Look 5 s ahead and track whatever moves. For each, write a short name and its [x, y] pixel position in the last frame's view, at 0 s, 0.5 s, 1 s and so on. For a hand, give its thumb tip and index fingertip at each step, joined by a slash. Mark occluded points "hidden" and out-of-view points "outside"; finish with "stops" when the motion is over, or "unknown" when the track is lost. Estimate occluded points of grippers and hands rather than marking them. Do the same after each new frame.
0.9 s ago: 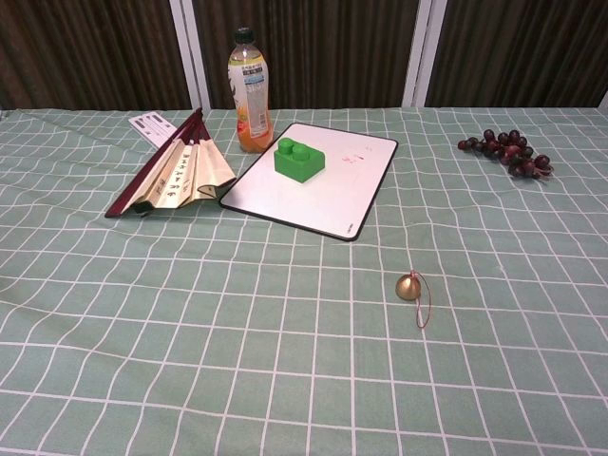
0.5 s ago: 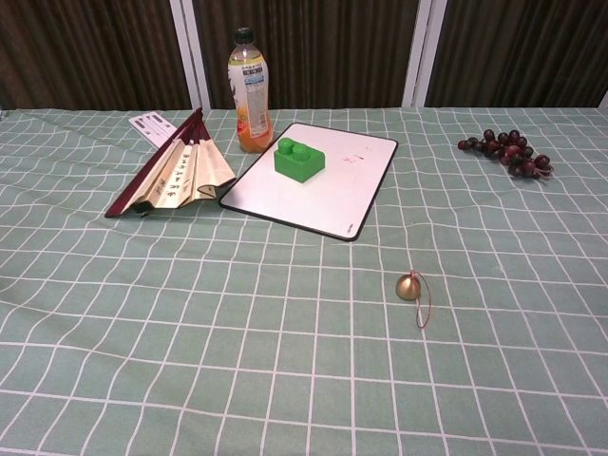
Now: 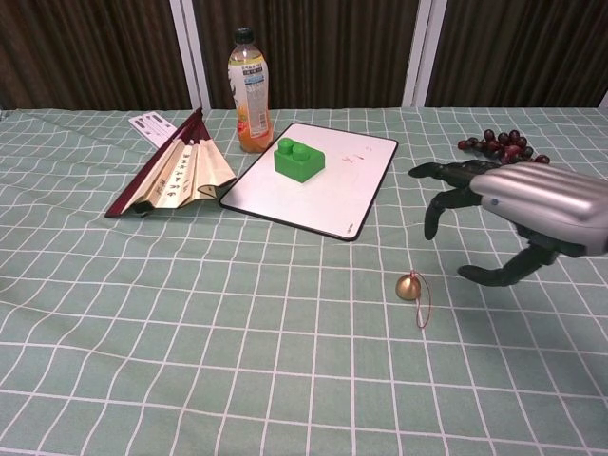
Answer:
small brass bell with red string: [409, 288] [409, 288] [409, 288] [408, 288] [407, 287] [414, 270] [430, 246] [416, 246] [416, 254] [410, 263] [409, 273]
robot hand: [461, 271]/[429, 237] [425, 274]/[409, 256] [420, 279]/[410, 267] [415, 279]/[410, 273] [416, 275]/[413, 270] [423, 258]/[421, 252] [441, 235]/[438, 229] [430, 233]/[427, 229] [428, 242]/[425, 237] [419, 250]/[416, 245] [416, 258]/[412, 254]

